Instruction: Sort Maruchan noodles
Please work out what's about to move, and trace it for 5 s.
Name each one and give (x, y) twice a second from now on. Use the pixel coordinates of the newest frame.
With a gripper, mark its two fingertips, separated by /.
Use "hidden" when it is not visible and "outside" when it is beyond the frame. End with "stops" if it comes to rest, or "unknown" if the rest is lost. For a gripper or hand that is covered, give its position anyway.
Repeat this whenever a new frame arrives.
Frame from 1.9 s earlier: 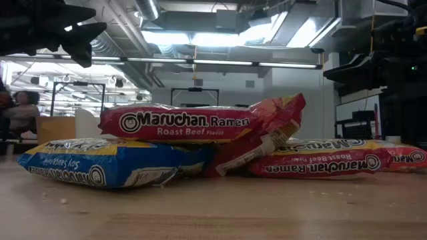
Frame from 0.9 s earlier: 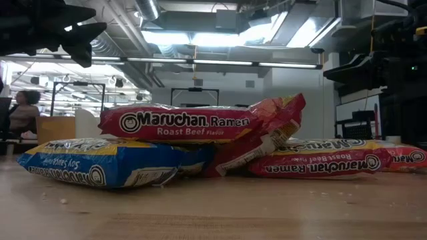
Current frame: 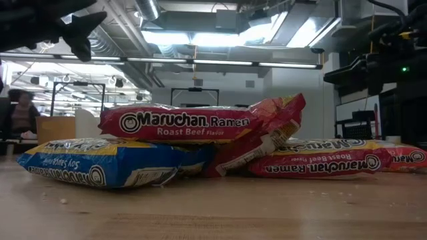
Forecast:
robot's left gripper: (106, 13)/(97, 0) (110, 15)/(103, 2) (110, 14)/(105, 2) (110, 17)/(106, 5) (110, 16)/(106, 4) outside outside (174, 1)/outside (149, 89)/(126, 66) (167, 104)/(154, 89) (146, 112)/(131, 104)
robot's right gripper: (326, 80)/(327, 78) (327, 83)/(329, 78) (327, 81)/(329, 76) (327, 82)/(330, 78) (350, 37)/(338, 46) outside (346, 18)/(336, 32) (341, 55)/(329, 77) stops

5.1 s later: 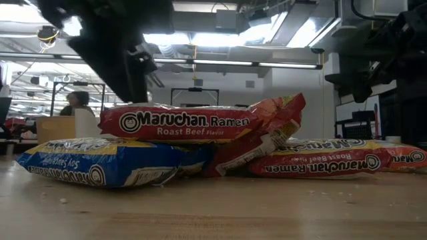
red roast beef ramen packet: (180, 124) (180, 122) (181, 122) (189, 115) (189, 94) (179, 57) (155, 63) (135, 75) (114, 88) (101, 101) (100, 114)
red and yellow ramen packet: (255, 136) (255, 136) (259, 137) (264, 137) (266, 137) (260, 138) stops
red roast beef ramen packet: (319, 159) (319, 159) (321, 159) (325, 160) stops
robot's left gripper: (143, 111)/(126, 103) (136, 135)/(113, 136) (146, 134)/(131, 137) (146, 135)/(146, 135) (163, 87)/(163, 87) (169, 46)/(169, 46) (131, 53)/(131, 53) (117, 69)/(117, 69) (99, 64)/(99, 64) (82, 92)/(82, 92) (76, 110)/(77, 110)

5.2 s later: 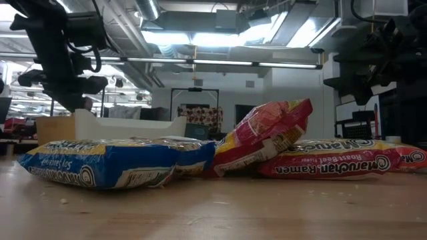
robot's left gripper: (76, 112)/(80, 112) (102, 97)/(111, 95) (180, 28)/(180, 16) (201, 40)/(195, 24) (107, 61)/(91, 42) (57, 83)/(36, 67) (65, 95)/(44, 78) (102, 83)/(89, 69) (94, 99)/(80, 67) (66, 147)/(27, 134) (67, 171)/(37, 178)

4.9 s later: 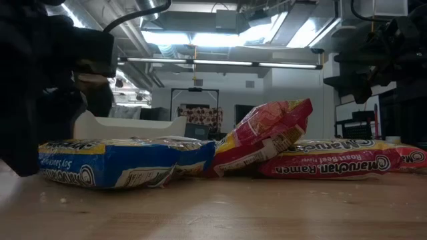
blue soy sauce ramen packet: (101, 163) (121, 145) (141, 127) (159, 109) (168, 96) (177, 82) (168, 88) (149, 89) (136, 110) (127, 125) hidden
robot's left gripper: (67, 171)/(31, 178) (64, 173)/(55, 176) (50, 158)/(50, 158) (103, 66)/(103, 66) (155, 31)/(155, 31) (177, 45)/(177, 45) (158, 69)/(158, 69) (137, 67)/(137, 67) (126, 97)/(126, 97) (118, 115)/(120, 115) (119, 112)/(125, 109)

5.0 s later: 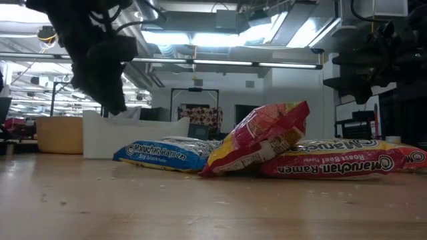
red and yellow ramen packet: (258, 139) (258, 139) (258, 139) (258, 139) (258, 139) (258, 139) (258, 139) (257, 139) (253, 140) (239, 145) (228, 148)
blue soy sauce ramen packet: (169, 155) (169, 155) (169, 155) (169, 155) (169, 155) (169, 155) (169, 155) (169, 155) (168, 154) (159, 153) (155, 153)
robot's left gripper: (119, 114)/(125, 111) (152, 68)/(158, 54) (154, 69)/(159, 54) (211, 86)/(213, 74) (251, 79)/(254, 75) (270, 72)/(272, 64) (283, 88)/(284, 80) (285, 119)/(285, 112) (281, 125)/(281, 118) (275, 141)/(275, 136) (270, 151)/(270, 151)
robot's right gripper: (335, 62)/(326, 83) (335, 62)/(326, 83) (335, 62)/(326, 83) (334, 67)/(326, 87) (332, 87)/(325, 105) (332, 94)/(325, 110) stops

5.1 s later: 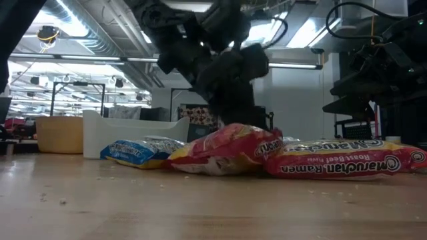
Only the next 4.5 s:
red and yellow ramen packet: (225, 149) (267, 125) (248, 112) (229, 100) (211, 92) (201, 98) (194, 96) (187, 94) (172, 106) (167, 113)
robot's left gripper: (273, 140)/(273, 140) (273, 83)/(273, 83) (249, 61)/(249, 61) (229, 64)/(229, 64) (209, 62)/(209, 62) (197, 73)/(197, 73) (189, 66)/(189, 66) (183, 68)/(183, 68) (174, 83)/(174, 83) (174, 90)/(174, 90)

